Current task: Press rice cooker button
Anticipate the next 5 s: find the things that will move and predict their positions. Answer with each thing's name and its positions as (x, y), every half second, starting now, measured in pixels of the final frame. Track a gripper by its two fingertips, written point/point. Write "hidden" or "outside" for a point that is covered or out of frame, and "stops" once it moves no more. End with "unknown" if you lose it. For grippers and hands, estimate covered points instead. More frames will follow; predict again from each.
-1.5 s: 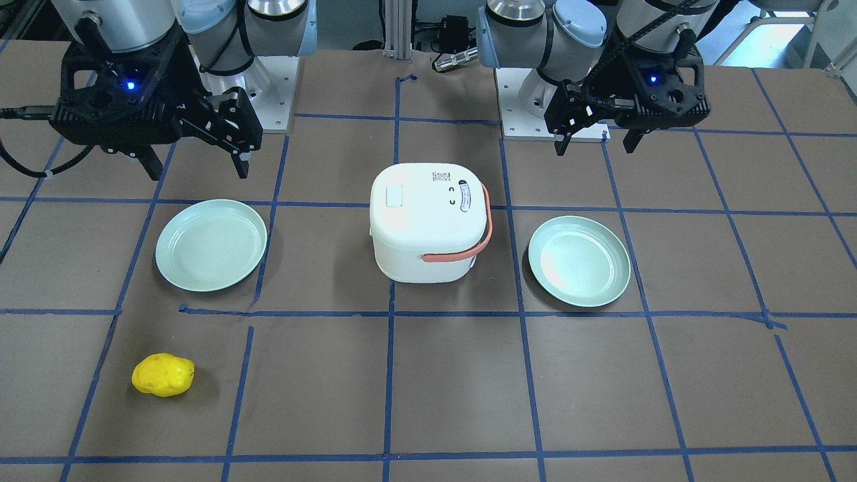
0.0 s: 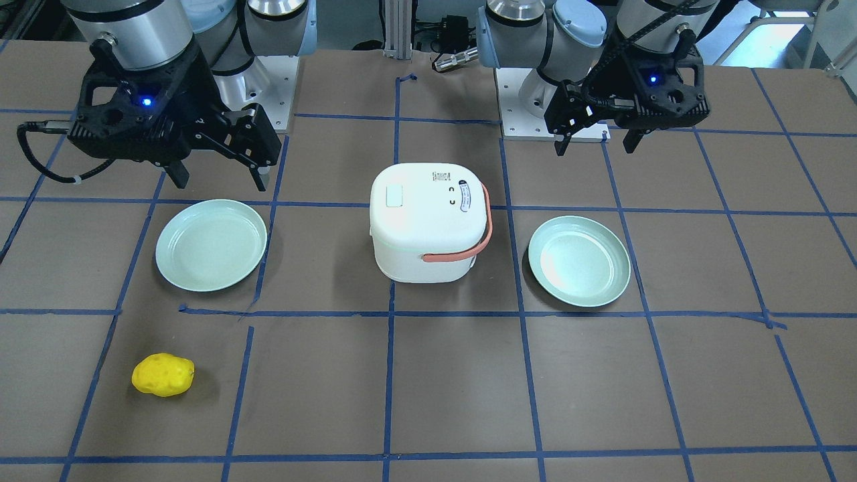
robot's right gripper: (261, 186)/(188, 182) (336, 184)/(278, 183) (367, 188)/(360, 188) (382, 193)/(382, 193) (394, 195)/(394, 195) (391, 194)/(390, 194) (391, 195)/(391, 195) (393, 196)/(393, 196) (393, 198)/(392, 198) (391, 198)/(391, 198) (393, 200)/(380, 199)

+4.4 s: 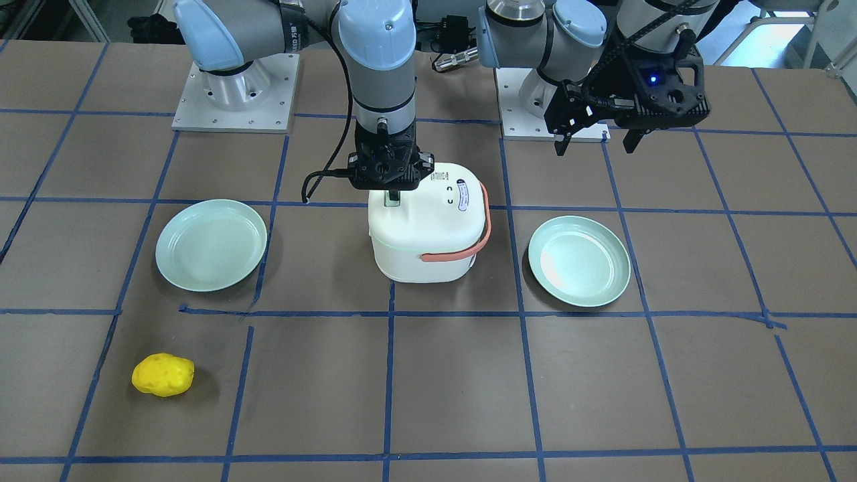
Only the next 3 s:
robot's right gripper: (391, 198)/(391, 198) (391, 199)/(390, 199) (375, 194)/(327, 189) (307, 189)/(237, 183) (250, 197)/(175, 193) (237, 201)/(159, 198) (237, 202)/(159, 199)

